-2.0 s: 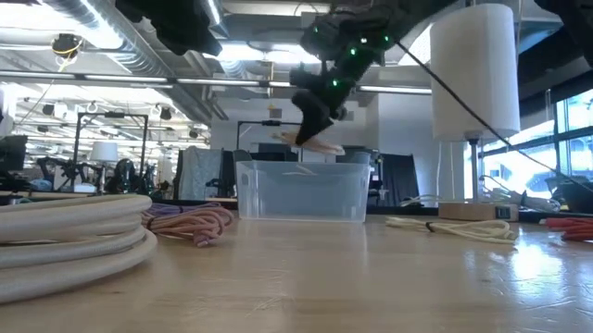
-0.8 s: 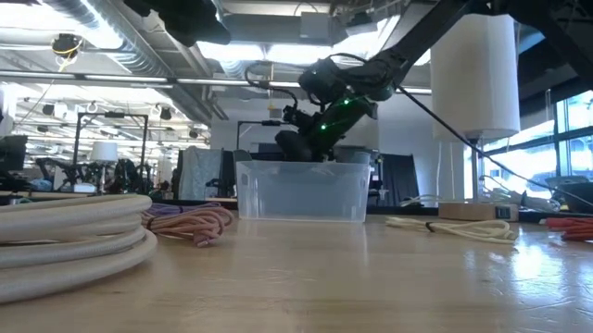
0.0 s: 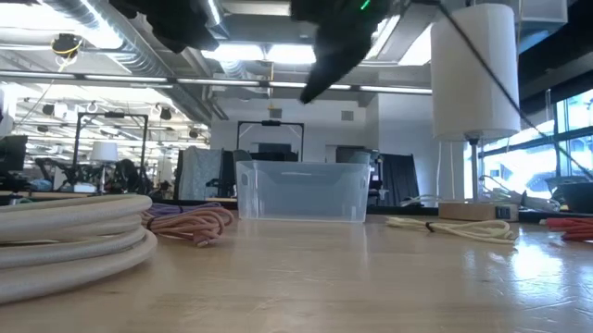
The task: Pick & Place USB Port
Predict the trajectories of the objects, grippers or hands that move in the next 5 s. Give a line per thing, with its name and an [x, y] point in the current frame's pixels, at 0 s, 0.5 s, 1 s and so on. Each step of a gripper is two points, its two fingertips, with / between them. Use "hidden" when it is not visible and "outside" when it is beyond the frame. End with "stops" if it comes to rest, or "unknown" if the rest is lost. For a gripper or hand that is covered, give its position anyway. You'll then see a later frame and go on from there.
robot's left gripper: [214, 47]/[198, 29] [215, 46]/[201, 28] [219, 46]/[203, 32] [230, 46]/[219, 33] [219, 31]/[204, 11] [196, 10]/outside [197, 8]/outside [196, 7]/outside [196, 8]/outside [195, 8]/outside [191, 4]/outside
robot's right gripper: [306, 99]/[306, 100] [533, 125]/[516, 133] outside outside outside outside outside outside outside outside outside

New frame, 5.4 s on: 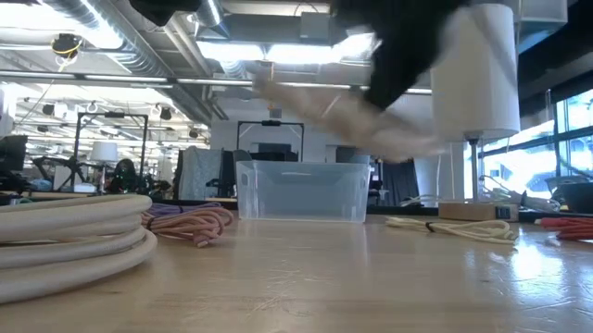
off-white cable bundle: [350, 118] [322, 102] [300, 105] [298, 159] [298, 173] [298, 176] [302, 179] [304, 179] stops
robot's left gripper: [195, 3]/outside [197, 2]/outside [249, 0]/outside [252, 64]/[247, 58] [252, 65]/[247, 58] [252, 65]/[247, 57] [252, 64]/[247, 56] [252, 64]/[247, 56] [240, 72]/[231, 59] [106, 117]/[81, 89] [32, 195]/[13, 180]
robot's right gripper: [356, 125]/[356, 125] [308, 75]/[308, 75] [311, 115]/[311, 115] [311, 169]/[312, 169] [315, 176]/[315, 176] [314, 177]/[314, 177] [313, 182]/[315, 182] [307, 161]/[316, 156] [353, 111]/[357, 116] [421, 76]/[417, 80] [478, 35]/[472, 41]

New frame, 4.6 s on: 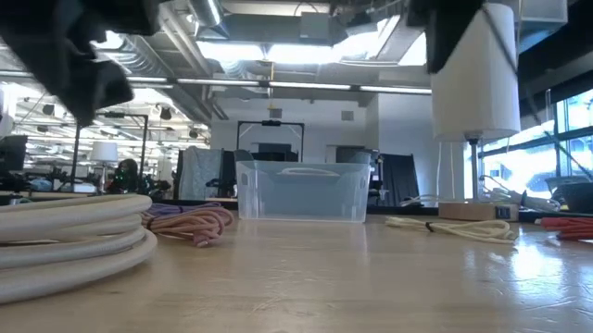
white coiled cable: [67, 245] [56, 247] [44, 248] [43, 248] [43, 248] [43, 241] [34, 152] [124, 55] [281, 88] [289, 109] [295, 153]
robot's left gripper: [84, 122]/[56, 93] [24, 218]/[6, 209] outside [10, 158]/outside outside outside outside [200, 11]/[196, 8] [282, 74]/[282, 73] [285, 107]/[285, 106] [292, 153]/[292, 153]
robot's right gripper: [436, 68]/[432, 72] [483, 30]/[476, 37] [477, 30]/[472, 37] [477, 30]/[472, 37] [477, 30]/[472, 37] [477, 30]/[472, 37] [477, 30]/[472, 37] [469, 31]/[465, 37] [461, 30]/[457, 35] [431, 44]/[429, 45] [428, 57]/[427, 57]

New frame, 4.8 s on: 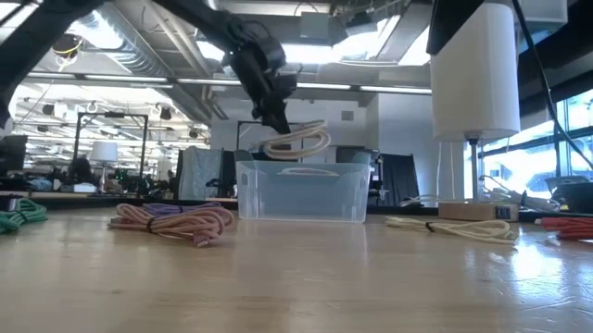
white coiled cable: [292, 142] [300, 170] stops
purple cable bundle: [180, 213] [180, 213] [180, 213] [180, 213] [180, 213] [180, 213] [180, 213] [180, 213] [180, 213] [180, 213] [161, 209]
robot's left gripper: [290, 135]/[290, 135] [294, 169]/[294, 169] [292, 175]/[293, 175] [290, 170]/[295, 172] [291, 92]/[295, 84] outside [131, 81]/[135, 73] [142, 121]/[159, 122] [168, 182]/[180, 189] [176, 203]/[189, 210] [165, 220]/[169, 223]
robot's right gripper: [430, 54]/[429, 54] [428, 58]/[427, 57] [427, 58]/[427, 57] [429, 58]/[429, 57] [435, 59]/[434, 58] [437, 58]/[436, 57] [438, 54]/[433, 52] [438, 58]/[437, 58] [446, 57]/[441, 56] [449, 51]/[444, 50] [469, 39]/[462, 39]

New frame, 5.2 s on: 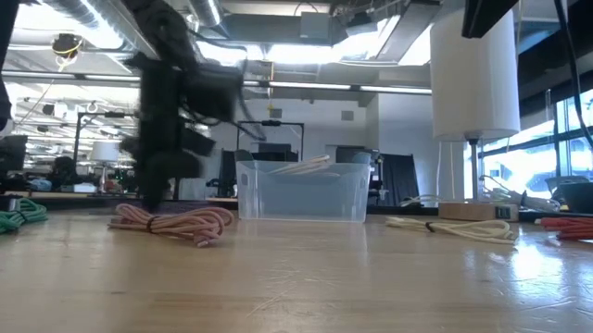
purple cable bundle: [148, 207] [202, 102] [266, 75] [291, 109] [305, 153] [304, 171] [303, 189] [302, 207] stops
robot's left gripper: [150, 210]/[151, 211] [197, 107]/[198, 107] [270, 60]/[270, 60] [280, 127]/[280, 127] [295, 154]/[294, 154] [301, 167]/[301, 168] [300, 199]/[300, 199] [297, 202]/[297, 206] [299, 184]/[298, 188] [272, 66]/[270, 48] outside
robot's right gripper: [473, 36]/[466, 37] [470, 32]/[463, 31] [468, 33]/[461, 32] [476, 32]/[468, 33] [476, 32]/[468, 33] [476, 32]/[468, 33] [479, 33]/[471, 33] [480, 33]/[472, 34] [481, 33]/[473, 34] [492, 26]/[482, 27] [478, 19]/[469, 18]

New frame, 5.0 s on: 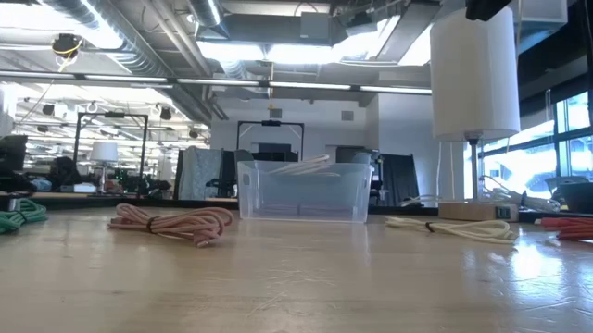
green cable bundle: [19, 216] [19, 216] [19, 216] [19, 216] [19, 216] [19, 216] [19, 216] [19, 216] [19, 216] [21, 205] [31, 155]
robot's left gripper: outside outside outside/[0, 139] [18, 124]/[30, 126] [36, 126]/[49, 128] outside outside outside outside outside [6, 190]/[5, 191]
robot's right gripper: [478, 19]/[469, 18] [460, 27]/[455, 27] [460, 21]/[454, 21] outside outside outside stops

